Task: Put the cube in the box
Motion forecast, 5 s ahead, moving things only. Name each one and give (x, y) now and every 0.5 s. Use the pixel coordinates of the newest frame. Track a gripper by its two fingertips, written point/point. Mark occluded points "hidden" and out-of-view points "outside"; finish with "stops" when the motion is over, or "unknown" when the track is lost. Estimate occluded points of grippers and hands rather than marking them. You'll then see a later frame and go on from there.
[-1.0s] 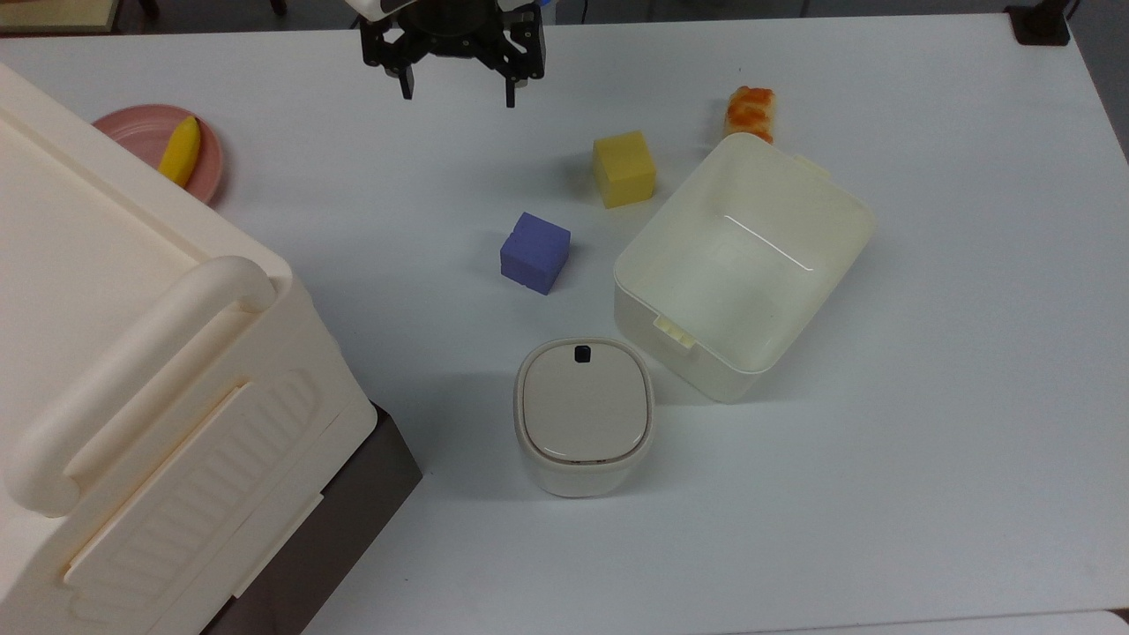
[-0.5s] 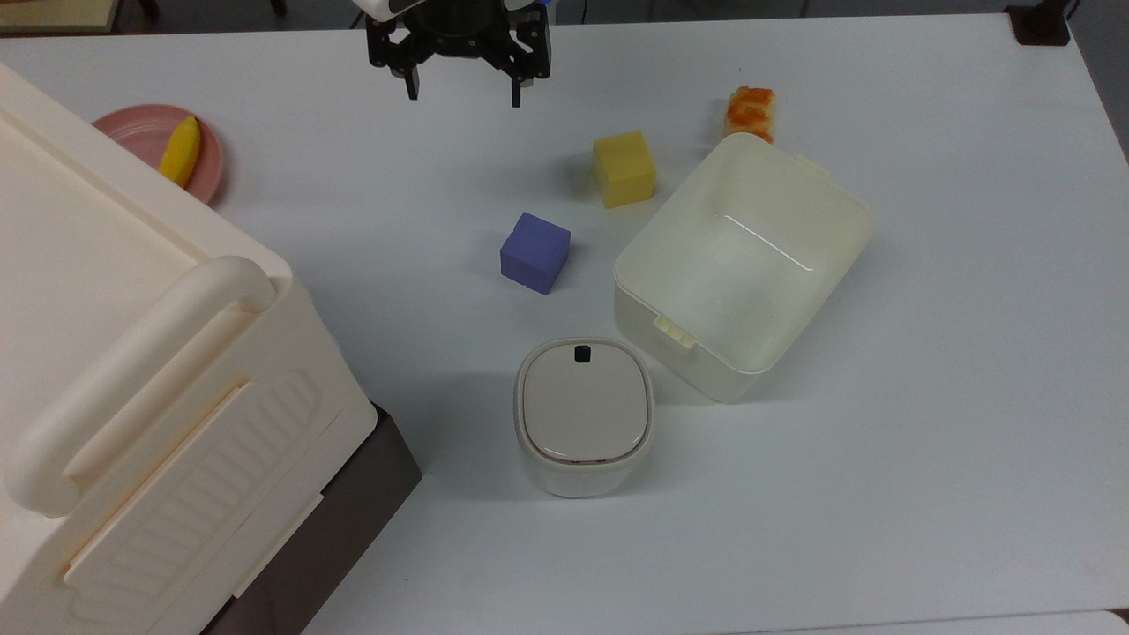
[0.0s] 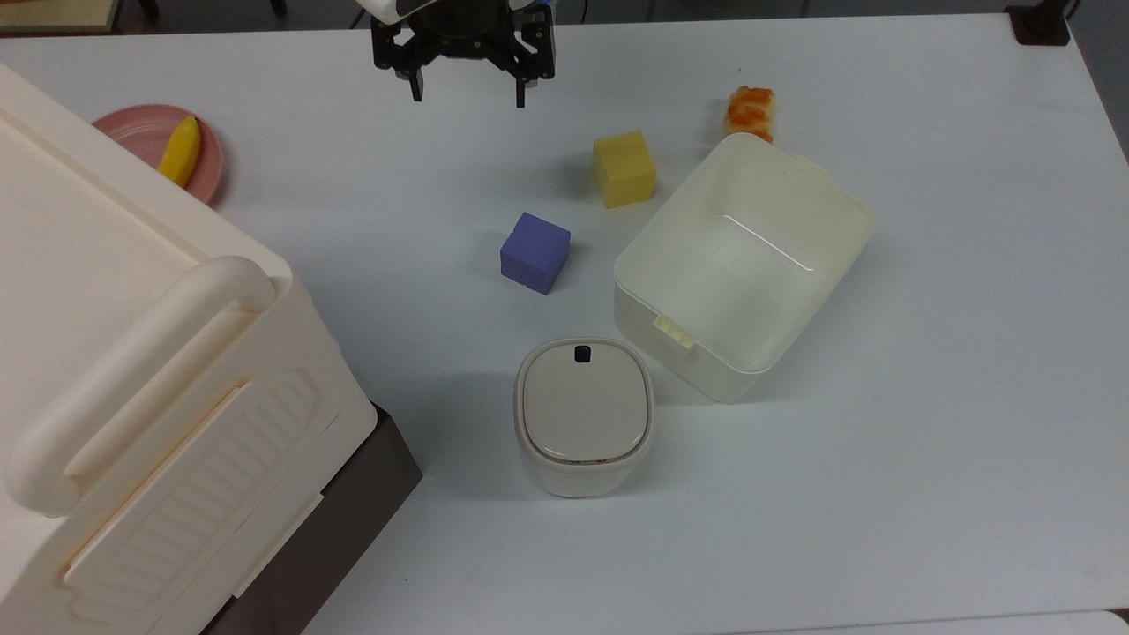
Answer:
yellow cube: (624, 169) (624, 169) (624, 169) (624, 169) (624, 169) (628, 168) (671, 97) (732, 197) (721, 321) stops
black robot gripper: (418, 99)/(520, 106) (431, 102)/(535, 103) (526, 106)/(618, 91) (591, 143)/(670, 120) (598, 168)/(667, 145) (603, 166)/(660, 148) (639, 103)/(699, 76) (699, 199)/(766, 193) (686, 219)/(780, 228) (529, 157)/(624, 176) (462, 212)/(541, 244)

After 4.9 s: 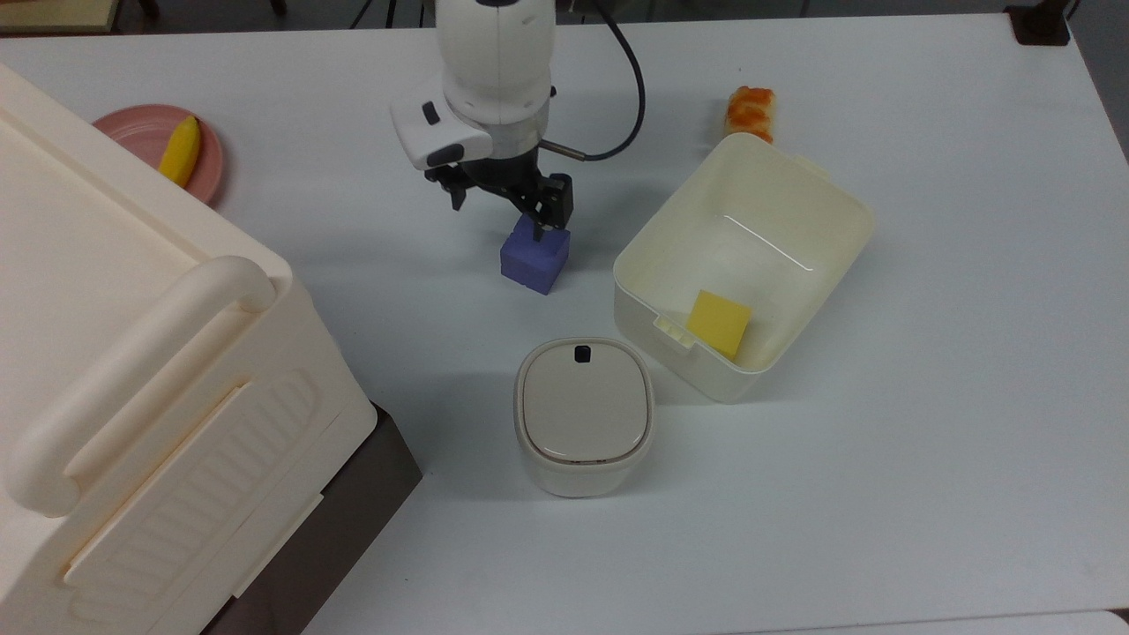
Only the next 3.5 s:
blue cube: (534, 252) (533, 247) (525, 223) (583, 178) (714, 172) (688, 264) (692, 273) (692, 273)
black robot gripper: (457, 208)/(536, 240) (495, 235)/(567, 265) (493, 218)/(553, 242) (547, 171)/(612, 194) (681, 170)/(747, 189) (682, 199)/(774, 225) (551, 160)/(644, 182) (425, 139)/(522, 152)

